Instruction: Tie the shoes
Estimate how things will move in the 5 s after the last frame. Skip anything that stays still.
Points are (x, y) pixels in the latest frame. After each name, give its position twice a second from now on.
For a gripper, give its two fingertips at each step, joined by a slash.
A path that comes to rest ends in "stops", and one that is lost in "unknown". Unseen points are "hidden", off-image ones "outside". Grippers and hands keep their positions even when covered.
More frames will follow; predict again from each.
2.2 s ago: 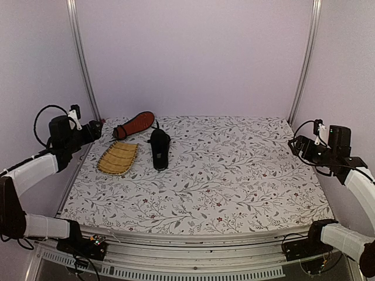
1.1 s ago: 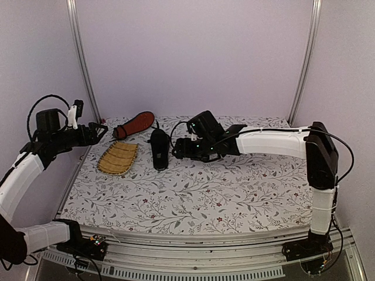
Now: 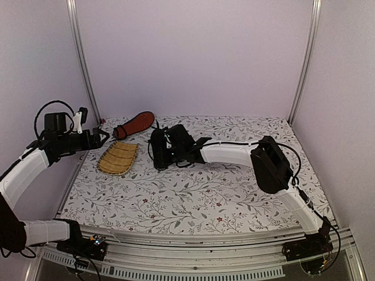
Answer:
black lace-up shoe: (160, 149) (169, 153) (197, 166) (193, 183) stops
robot's left gripper: (93, 138)/(109, 136) (87, 140)/(104, 136) (88, 143)/(105, 139) (99, 143)/(114, 141) (150, 173)/(164, 169) (154, 180)/(168, 174) (152, 181)/(166, 175) (149, 184)/(164, 178) (150, 182)/(165, 177) (152, 183)/(168, 178) (141, 170)/(157, 164)
robot's right gripper: (158, 157)/(165, 156) (177, 150)/(178, 150) (200, 172)/(201, 172) (187, 185)/(203, 185) (210, 163)/(224, 168) (190, 157)/(201, 156) (183, 167)/(192, 163) (190, 168)/(190, 167) (212, 170)/(213, 170) (219, 186)/(230, 187) (203, 173)/(212, 172)

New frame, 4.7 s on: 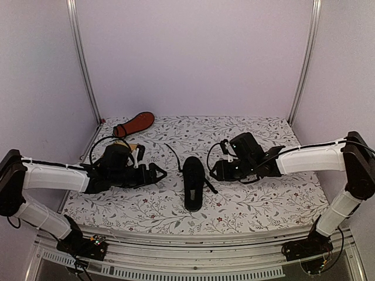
robot's left gripper: (152, 179)/(167, 174) (128, 165)/(144, 158) (119, 171)/(133, 162) (132, 174)/(143, 166) (168, 169)/(177, 162) (176, 178)/(183, 171) (184, 173)/(188, 167) (185, 166)/(185, 166) (192, 156)/(193, 156) (201, 159)/(202, 159) (202, 163)/(203, 163)
robot's right gripper: (211, 174)/(220, 174) (197, 174)/(205, 171) (196, 175)/(198, 173) (207, 165)/(208, 165) (229, 178)/(230, 178) (230, 172)/(230, 172) (232, 173)/(233, 173) (234, 169)/(235, 169) (229, 144)/(229, 144) (207, 131)/(208, 131) (199, 122)/(200, 122)

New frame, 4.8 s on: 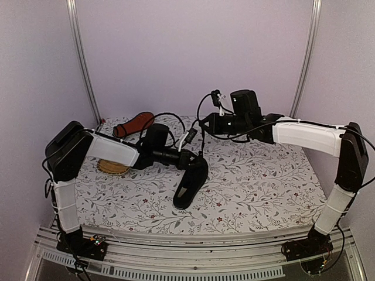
robot's left gripper: (203, 162)/(204, 162) (198, 162)/(198, 162) (197, 157)/(198, 158) (199, 158)/(201, 159) (201, 155)/(204, 157) (200, 162)/(200, 162) (196, 160)/(198, 162) (198, 152)/(201, 154) (200, 153)/(200, 153) (191, 171)/(191, 171) (189, 170)/(189, 170)
robot's right gripper: (200, 124)/(200, 124) (201, 123)/(202, 123) (206, 124)/(207, 124) (205, 120)/(205, 120) (202, 121)/(202, 121) (194, 126)/(194, 126) (190, 128)/(190, 128) (189, 128)/(189, 128) (189, 129)/(189, 129) (176, 148)/(177, 148) (176, 145)/(188, 146)

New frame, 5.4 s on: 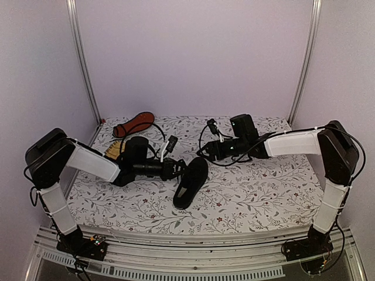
robot's left gripper: (188, 169)/(188, 169) (187, 168)/(187, 168) (188, 165)/(188, 165) (188, 165)/(188, 165) (187, 163)/(187, 164) (187, 162)/(187, 162) (186, 159)/(186, 159) stops
robot's right gripper: (197, 154)/(205, 152) (191, 169)/(195, 164) (182, 174)/(185, 167) (179, 171)/(180, 168) (195, 165)/(195, 165) (203, 160)/(204, 159) (198, 157)/(199, 157) (195, 150)/(195, 150) (188, 156)/(188, 156) (187, 165)/(187, 165) (187, 172)/(187, 172)

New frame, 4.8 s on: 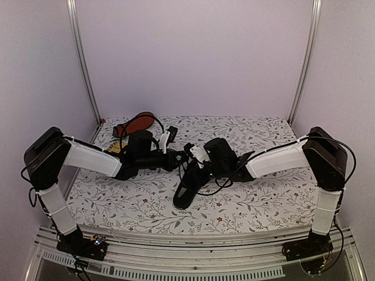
robot's left gripper: (188, 158)/(188, 158) (188, 159)/(188, 159) (184, 158)/(188, 159) (178, 167)/(183, 169) (179, 166)/(184, 169) (179, 165)/(184, 168) (189, 157)/(193, 160) (177, 160)/(182, 161) (174, 166)/(176, 167) (172, 176)/(173, 178) (174, 180)/(176, 182)
robot's right gripper: (188, 174)/(188, 173) (181, 168)/(181, 168) (178, 172)/(178, 172) (179, 172)/(179, 172) (180, 171)/(180, 170) (182, 172)/(182, 172) (179, 176)/(180, 176) (181, 173)/(181, 173) stops

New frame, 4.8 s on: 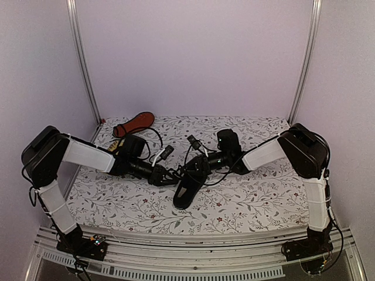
robot's left gripper: (176, 180)/(177, 182) (178, 173)/(180, 175) (179, 173)/(181, 175) (181, 176)/(184, 178) (185, 177)/(185, 177) (181, 176)/(181, 177) (174, 183)/(174, 184) (173, 180)/(173, 180) (173, 180)/(173, 180) (171, 175)/(174, 174) (159, 174)/(163, 176)
robot's right gripper: (181, 171)/(181, 171) (182, 173)/(182, 173) (182, 174)/(182, 173) (182, 173)/(183, 173) (183, 172)/(183, 172) (189, 169)/(192, 166) (188, 175)/(193, 170) (173, 187)/(177, 177) (173, 188)/(177, 180) (175, 181)/(175, 181) (180, 178)/(180, 178)

